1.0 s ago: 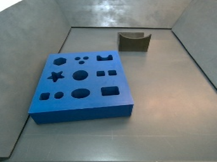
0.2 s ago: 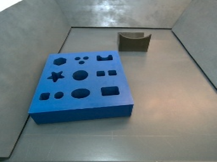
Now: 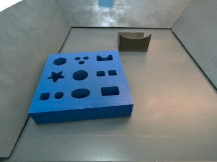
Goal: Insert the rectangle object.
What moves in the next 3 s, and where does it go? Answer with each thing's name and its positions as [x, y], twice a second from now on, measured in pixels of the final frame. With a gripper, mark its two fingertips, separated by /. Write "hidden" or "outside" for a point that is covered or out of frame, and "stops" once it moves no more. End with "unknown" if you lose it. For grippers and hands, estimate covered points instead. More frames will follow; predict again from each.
light blue rectangular peg: [106, 0] [106, 9] [107, 34] [107, 55] [108, 68] [113, 77] [114, 86]
gripper: outside outside [118, 34]/[104, 27] [114, 61]/[105, 51] [111, 72]/[107, 62] [118, 82]/[116, 72] [115, 93]/[113, 83]

